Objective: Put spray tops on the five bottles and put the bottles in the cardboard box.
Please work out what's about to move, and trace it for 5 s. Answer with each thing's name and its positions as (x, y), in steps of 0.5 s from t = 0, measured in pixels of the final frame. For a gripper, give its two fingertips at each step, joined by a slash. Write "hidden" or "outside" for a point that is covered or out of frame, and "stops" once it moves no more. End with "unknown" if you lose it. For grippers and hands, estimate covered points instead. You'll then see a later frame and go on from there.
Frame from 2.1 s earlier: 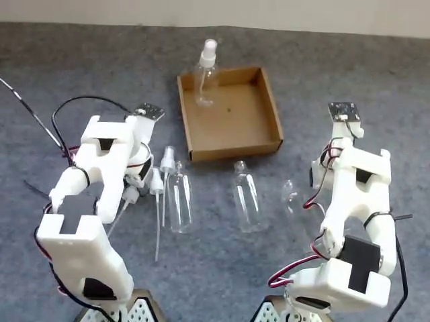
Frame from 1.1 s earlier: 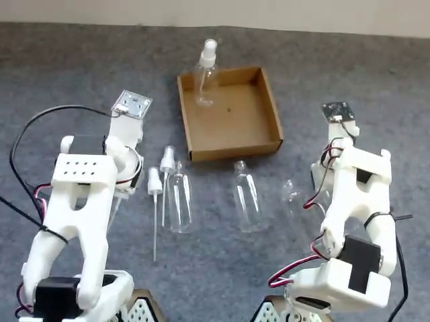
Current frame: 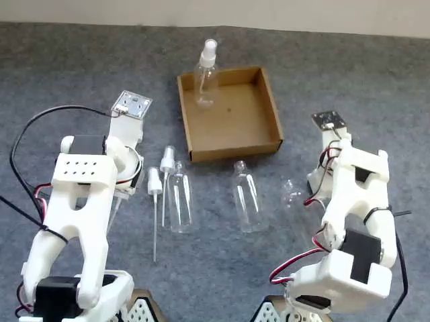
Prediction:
white spray top with tube: (122, 195) (112, 171) (106, 127) (162, 99) (207, 91) (203, 82) (205, 87) (216, 111) (226, 135) (228, 139) (222, 144)
clear plastic bottle: (339, 220) hidden (234, 147) (217, 167) (220, 174) (219, 173) (222, 172) (229, 170) (236, 168) (236, 168) (229, 170)
left gripper: (118, 174)/(133, 178) (104, 145)/(124, 147) (93, 98)/(121, 98) (151, 67)/(185, 72) (197, 64)/(227, 71) (192, 52)/(222, 60) (193, 56)/(224, 64) (202, 83)/(233, 93) (211, 109)/(243, 121) (199, 100)/(232, 111) (191, 96)/(224, 107)
right gripper: (325, 216)/(350, 203) (295, 168)/(325, 163) (213, 142)/(249, 132) (193, 162)/(228, 148) (197, 169)/(231, 153) (197, 167)/(231, 152) (199, 165)/(232, 150) (204, 162)/(238, 145) (210, 158)/(243, 141) (208, 156)/(243, 141) (202, 158)/(236, 143)

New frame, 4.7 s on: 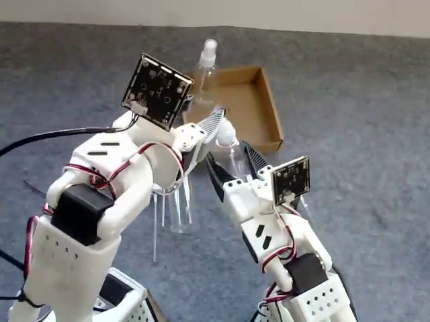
white spray top with tube: (229, 141) (218, 146) (211, 143) (203, 136) (194, 141) (221, 101) (168, 76) (159, 85) (195, 91) (243, 63) (249, 56)
clear plastic bottle: (236, 168) (225, 172) (221, 172) (217, 170) (207, 174) (232, 141) (187, 115) (178, 125) (203, 128) (243, 93) (249, 83)
left gripper: (191, 98)/(224, 109) (191, 95)/(224, 107) (163, 106)/(197, 114) (128, 120)/(164, 124) (144, 116)/(177, 120) (116, 130)/(150, 132) (133, 150)/(175, 166) (135, 151)/(181, 171) (133, 149)/(180, 165) (133, 153)/(180, 168) (134, 154)/(180, 169)
right gripper: (208, 154)/(243, 142) (198, 161)/(231, 144) (194, 160)/(228, 143) (190, 157)/(225, 140) (180, 163)/(214, 145) (207, 124)/(244, 115) (163, 106)/(196, 92) (153, 120)/(187, 105) (176, 120)/(214, 107) (225, 81)/(256, 77) (234, 69)/(262, 68)

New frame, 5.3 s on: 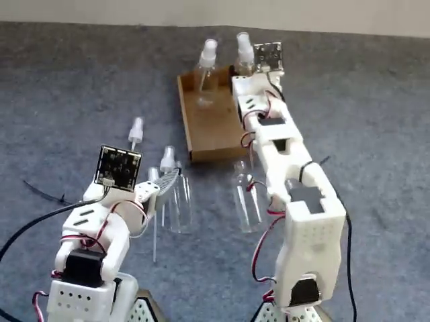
white spray top with tube: (247, 57) (249, 58) (249, 58) (251, 59) (254, 59) stops
right gripper: (232, 67)/(260, 66) (234, 68)/(263, 67) (234, 69)/(265, 67) (250, 71)/(285, 69) (266, 73)/(305, 72) (283, 132)/(320, 128) (291, 205)/(322, 196) (306, 217)/(334, 209) (338, 202)/(365, 202) (338, 201)/(365, 200) (337, 187)/(364, 187)

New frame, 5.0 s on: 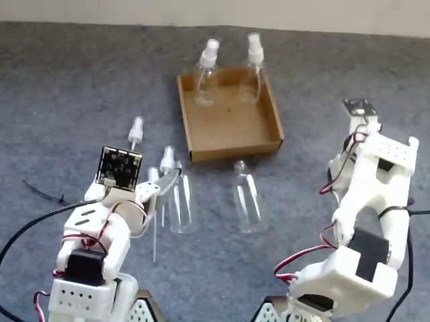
white spray top with tube: (134, 148) (134, 148) (134, 148) (134, 148) (134, 148) (134, 148) (130, 146) (122, 143) (125, 129) (151, 111) (192, 90)
clear plastic bottle: hidden hidden hidden hidden hidden hidden (253, 177) (251, 178) (225, 172) (214, 172) (212, 178)
left gripper: (134, 154)/(180, 169) (134, 154)/(180, 169) (134, 154)/(181, 169) (127, 152)/(173, 165) (91, 145)/(134, 146) (104, 129)/(142, 130) (112, 119)/(140, 122) (113, 121)/(126, 123) (115, 91)/(134, 90) (143, 68)/(166, 67) (188, 50)/(215, 51)
right gripper: (337, 187)/(364, 187) (337, 181)/(364, 180) (338, 167)/(364, 167) (332, 161)/(359, 160) (300, 136)/(334, 133) (260, 158)/(292, 150) (235, 171)/(267, 160) (234, 172)/(265, 160) (203, 163)/(234, 149) (190, 163)/(221, 147) (189, 169)/(218, 150)

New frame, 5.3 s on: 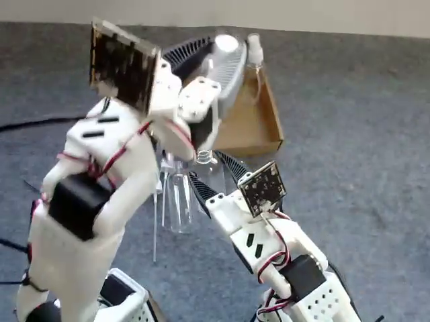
white spray top with tube: (216, 77) (213, 72) (208, 113) (207, 132) (206, 145) (204, 148) (204, 148) (212, 132) (184, 99) (171, 84) (184, 83)
clear plastic bottle: (210, 181) (210, 179) (210, 179) (210, 179) (210, 179) (210, 179) (210, 179) (215, 165) (189, 138) (176, 122) (187, 114)
left gripper: (215, 39)/(245, 42) (216, 32)/(241, 38) (201, 82)/(227, 89) (202, 97)/(230, 106) (196, 105)/(225, 114) (179, 102)/(211, 111) (171, 105)/(206, 114) (143, 122)/(180, 129) (134, 145)/(175, 159) (133, 154)/(177, 170) (123, 154)/(168, 165)
right gripper: (189, 172)/(217, 152) (187, 169)/(217, 152) (187, 169)/(217, 152) (187, 169)/(217, 152) (187, 169)/(217, 152) (187, 169)/(217, 152) (187, 169)/(217, 152) (195, 154)/(225, 137) (169, 127)/(201, 111) (157, 111)/(188, 96) (170, 103)/(200, 90)

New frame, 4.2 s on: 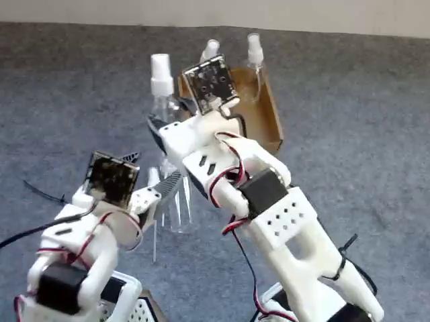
white spray top with tube: (163, 85) (176, 84) (190, 82) (204, 80) (205, 82) (207, 84) stops
clear plastic bottle: (169, 126) (180, 119) (191, 111) (202, 104) (203, 106) (205, 108) stops
clear plastic bottle: hidden hidden hidden (247, 199) (246, 199) (245, 199) (245, 199) (245, 199) (246, 199) (251, 199) (286, 203)
left gripper: (139, 154)/(183, 172) (129, 154)/(173, 168) (119, 154)/(164, 163) (110, 154)/(155, 158) stops
right gripper: (148, 117)/(181, 100) (162, 108)/(193, 93) (176, 99)/(204, 87) (189, 91)/(216, 80) (190, 93)/(219, 83) (190, 96)/(222, 86) (199, 117)/(231, 106) (211, 142)/(242, 131) (222, 168)/(253, 156) (236, 196)/(264, 186) (276, 208)/(301, 200)

